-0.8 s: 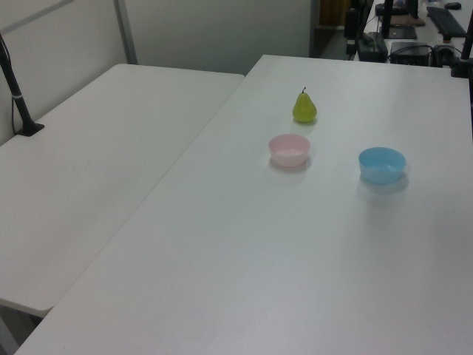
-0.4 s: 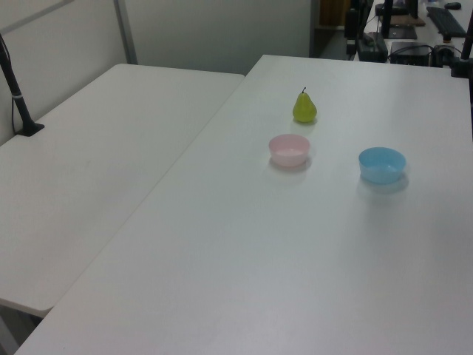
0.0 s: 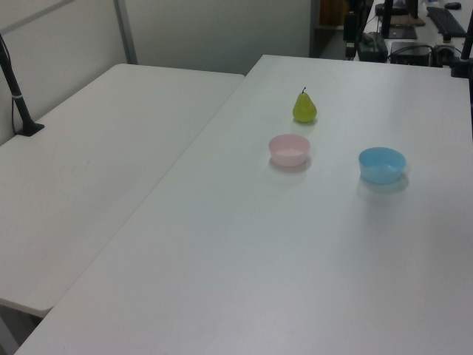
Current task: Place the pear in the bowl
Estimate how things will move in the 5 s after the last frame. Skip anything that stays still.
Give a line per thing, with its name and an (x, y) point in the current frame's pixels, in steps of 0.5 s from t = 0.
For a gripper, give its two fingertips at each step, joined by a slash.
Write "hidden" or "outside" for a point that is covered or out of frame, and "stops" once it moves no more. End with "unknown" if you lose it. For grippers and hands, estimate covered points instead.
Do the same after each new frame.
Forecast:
green pear: (305, 109) (305, 109) (305, 109) (305, 109) (305, 109) (305, 109) (305, 109) (304, 101) (300, 89) (297, 102) (295, 118)
gripper: (357, 42)/(351, 56) (347, 51)/(340, 66) (327, 61)/(317, 76) (318, 72)/(307, 87) (312, 88)/(301, 103) (309, 101)/(297, 115) (306, 106)/(298, 117) (306, 101)/(297, 112) (303, 84)/(294, 95) (297, 95)/(287, 105) (298, 114)/(286, 126)

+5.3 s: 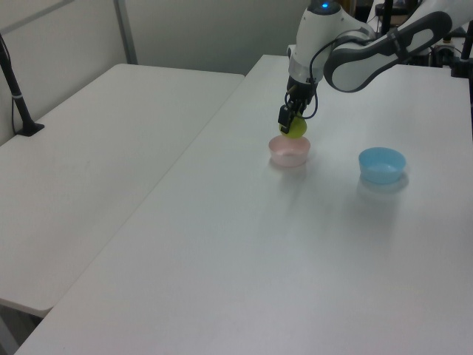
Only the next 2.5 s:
green pear: (293, 124) (290, 134) (291, 144) stops
gripper: (296, 120)/(284, 131) (291, 129)/(280, 141) (293, 139)/(282, 151) (292, 131)/(280, 144) (301, 103)/(286, 119) (332, 77)/(322, 94)

